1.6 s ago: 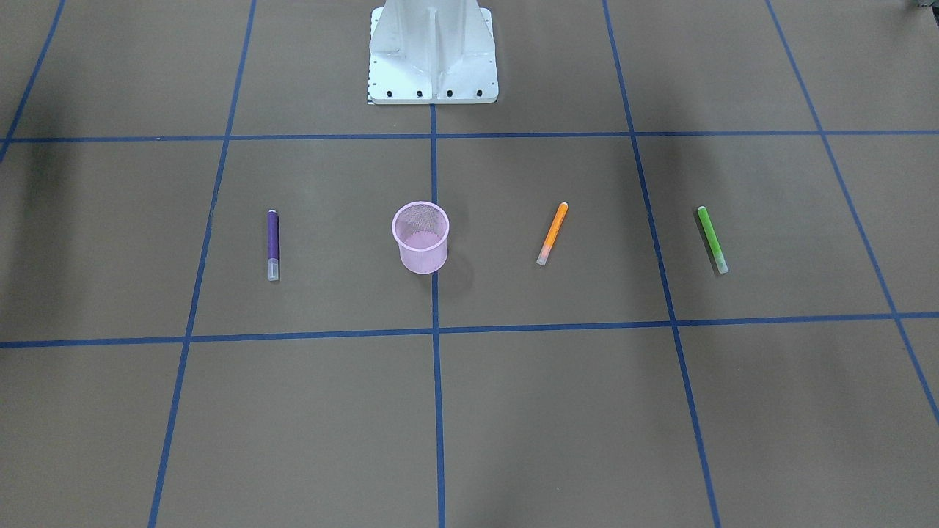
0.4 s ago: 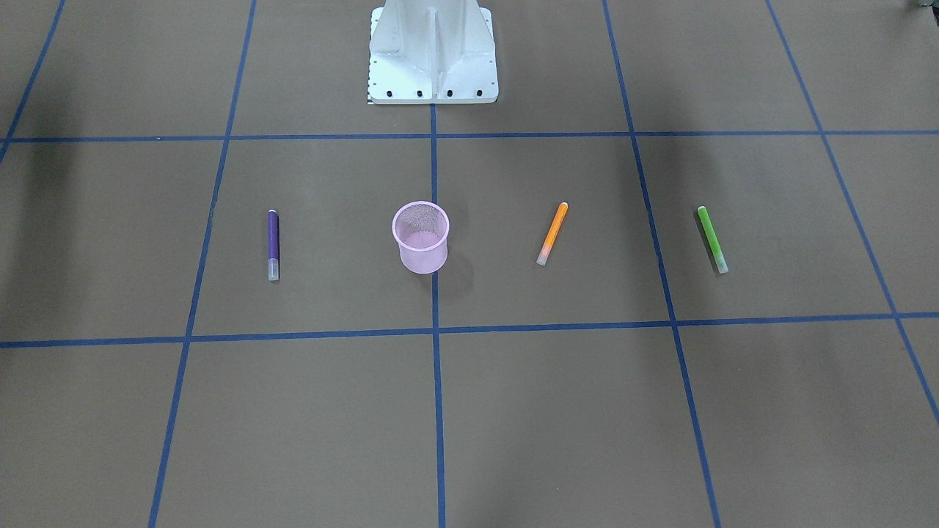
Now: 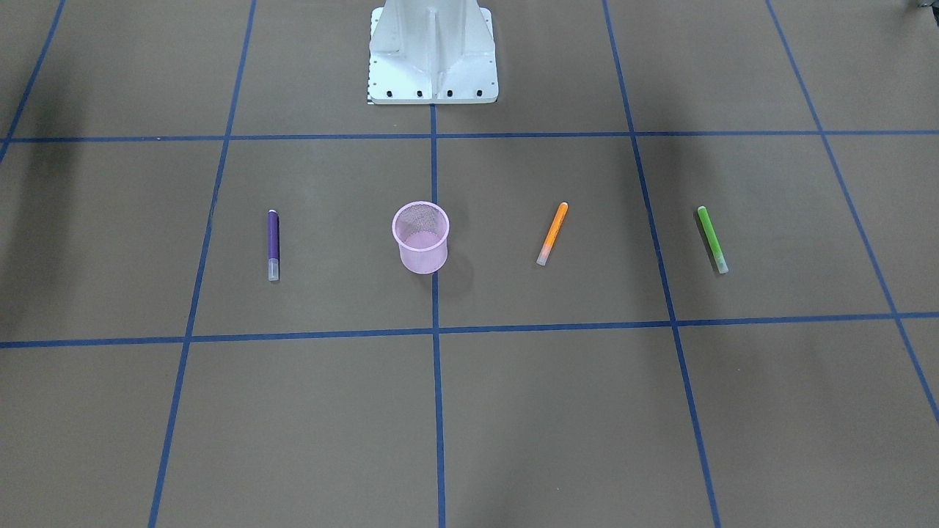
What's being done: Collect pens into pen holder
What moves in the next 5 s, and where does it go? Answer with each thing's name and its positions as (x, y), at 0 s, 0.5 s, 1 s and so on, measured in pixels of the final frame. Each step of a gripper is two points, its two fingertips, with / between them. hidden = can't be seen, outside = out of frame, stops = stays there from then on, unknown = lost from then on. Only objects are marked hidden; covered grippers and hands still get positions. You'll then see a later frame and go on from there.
robot's left gripper: outside outside/(932, 182) outside/(894, 194) (925, 220)/(871, 204) stops

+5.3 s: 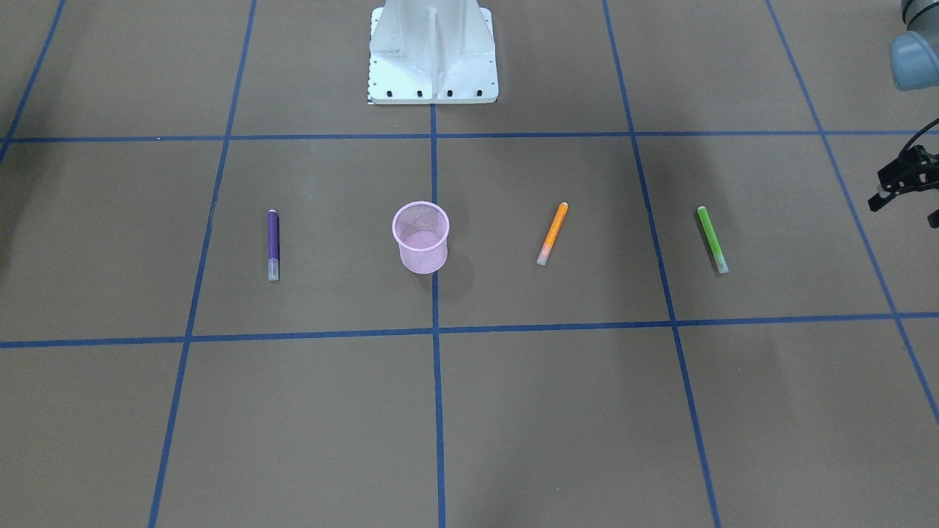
yellow pen: hidden hidden hidden hidden hidden (379, 226) (405, 232) (421, 236) stops
robot's left gripper: (927, 225)/(872, 209) (923, 229)/(868, 211) (848, 254)/(797, 237) (817, 257)/(768, 247) (814, 260)/(765, 250) (813, 260)/(764, 250) (814, 259)/(765, 249) (815, 260)/(766, 250) (831, 266)/(779, 263) (791, 251)/(741, 252) (753, 234)/(707, 236)
robot's right gripper: outside outside outside (155, 248)/(144, 249) (344, 228)/(334, 229) (397, 225)/(386, 225) (412, 223)/(402, 223) (411, 220)/(391, 221) (385, 209)/(357, 211) (282, 240)/(252, 240) (154, 277)/(121, 276)

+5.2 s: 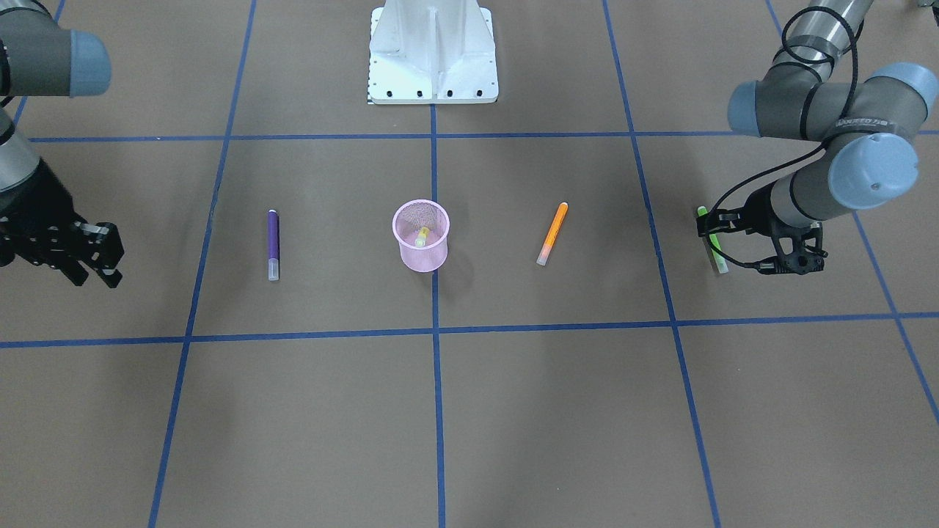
green pen: (712, 239) (712, 239) (712, 239) (712, 239) (712, 239) (713, 241) (714, 245) (661, 234) (565, 209) (476, 189) (436, 205)
robot's left gripper: (744, 230)/(699, 232) (724, 225)/(686, 226) (720, 228)/(689, 229) (722, 232)/(695, 233) (722, 235)/(697, 237) (721, 239)/(702, 240) (716, 244)/(707, 245) (678, 241)/(669, 240) (572, 217)/(562, 214) (479, 196)/(469, 193) (426, 217)/(416, 213)
robot's right gripper: (119, 283)/(86, 282) (60, 280)/(28, 282) (58, 280)/(25, 281) stops

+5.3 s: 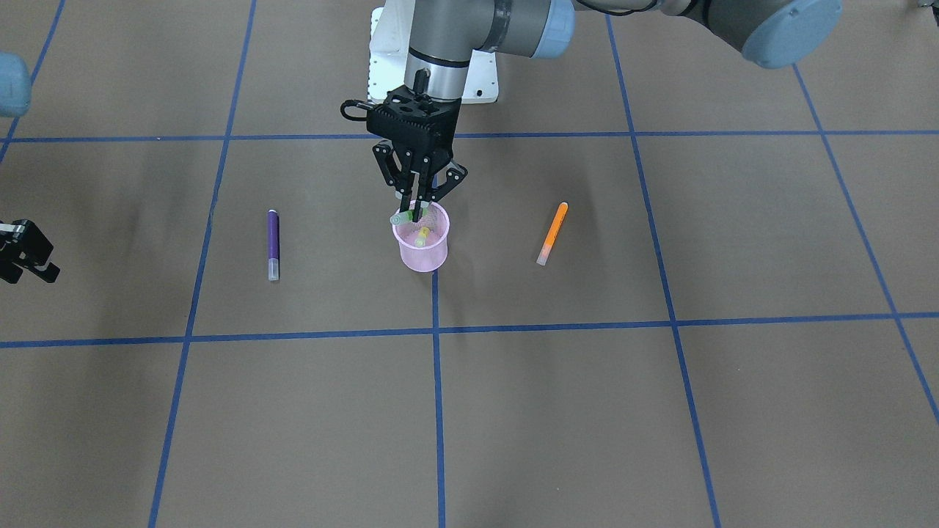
green pen: (412, 214) (417, 223) (421, 232) stops
purple pen: (273, 245) (273, 245) (273, 245) (273, 245) (273, 245) (273, 245) (273, 245) (273, 245) (272, 244) (272, 243) (289, 232)
robot's left gripper: (415, 220)/(405, 217) (416, 223)/(394, 215) (507, 241)/(448, 222) (655, 270)/(594, 255) (686, 275)/(623, 261) (688, 275)/(624, 262) (688, 274)/(624, 262) (687, 275)/(624, 262) (688, 275)/(624, 263) (689, 275)/(626, 262) (695, 279)/(630, 267)
robot's right gripper: (54, 278)/(19, 280) (61, 278)/(23, 280) (158, 269)/(107, 271) (244, 258)/(193, 260) (268, 241)/(223, 246) (279, 247)/(234, 254) (285, 252)/(242, 258) (293, 245)/(253, 252) (286, 246)/(258, 251) (276, 249)/(267, 251) (286, 238)/(275, 239)

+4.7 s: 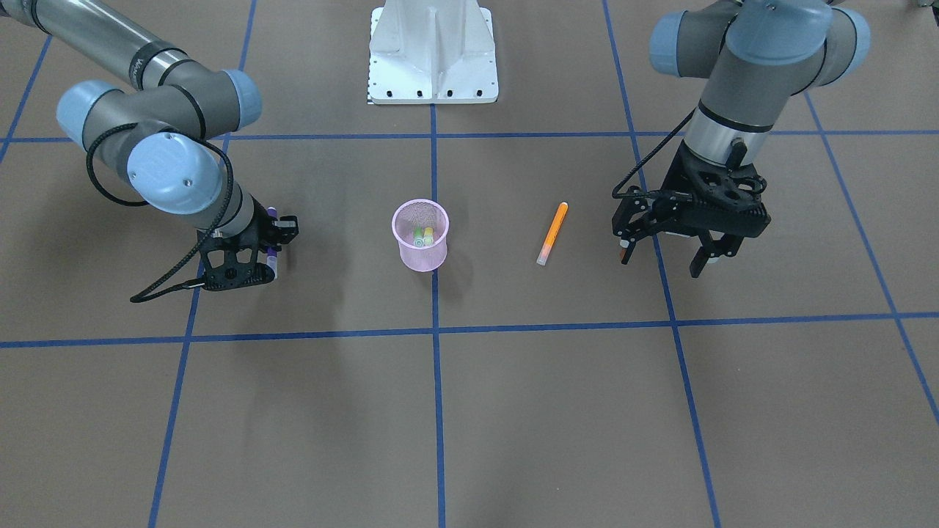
purple pen: (271, 242) (304, 224) (339, 211) (381, 211) (404, 217) (411, 228) (419, 239) stops
robot's left gripper: (690, 275)/(626, 262) (695, 280)/(629, 269) (684, 279)/(621, 268) (685, 283)/(623, 273) (684, 284)/(622, 275) (653, 275)/(595, 264) (589, 238)/(538, 224) (579, 241)/(546, 221) (568, 240)/(539, 220) (563, 242)/(534, 225) (568, 248)/(540, 233)
robot's right gripper: (277, 246)/(268, 247) (304, 226)/(293, 227) (358, 204)/(347, 205) (400, 204)/(389, 205) (403, 217)/(389, 218) (415, 206)/(364, 209) (321, 233)/(259, 235) (192, 256)/(125, 260) (115, 265)/(49, 272) (108, 266)/(43, 272) (107, 268)/(42, 273)

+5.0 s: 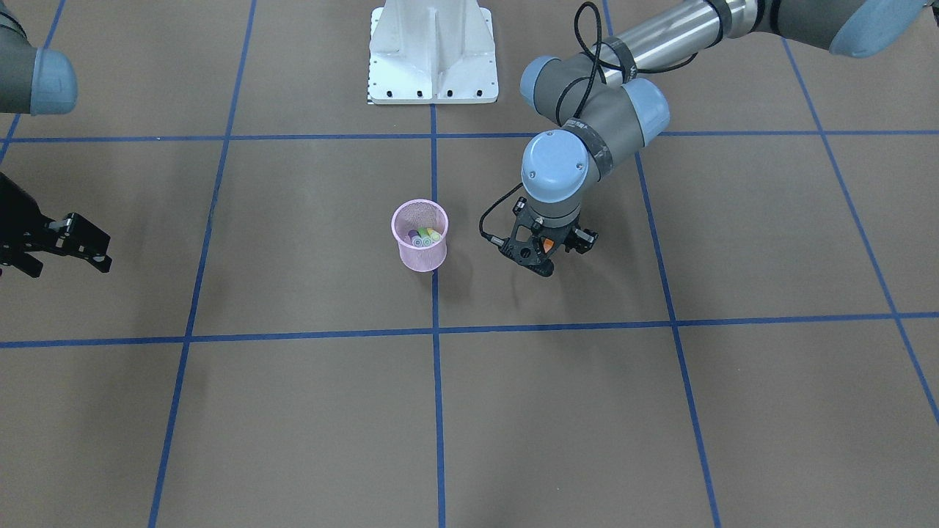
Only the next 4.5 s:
orange pen: (552, 233) (552, 233) (552, 233) (552, 233) (532, 226) (509, 218) (486, 210) (450, 215) (414, 221) (405, 227)
robot's left gripper: (568, 248)/(540, 233) (565, 245)/(540, 233) (563, 244)/(543, 234) (563, 244)/(545, 235) (560, 242)/(549, 236) (549, 236)/(542, 232) (491, 214)/(482, 210) (433, 219)/(424, 214) (408, 227)/(400, 221) (405, 229)/(393, 221)

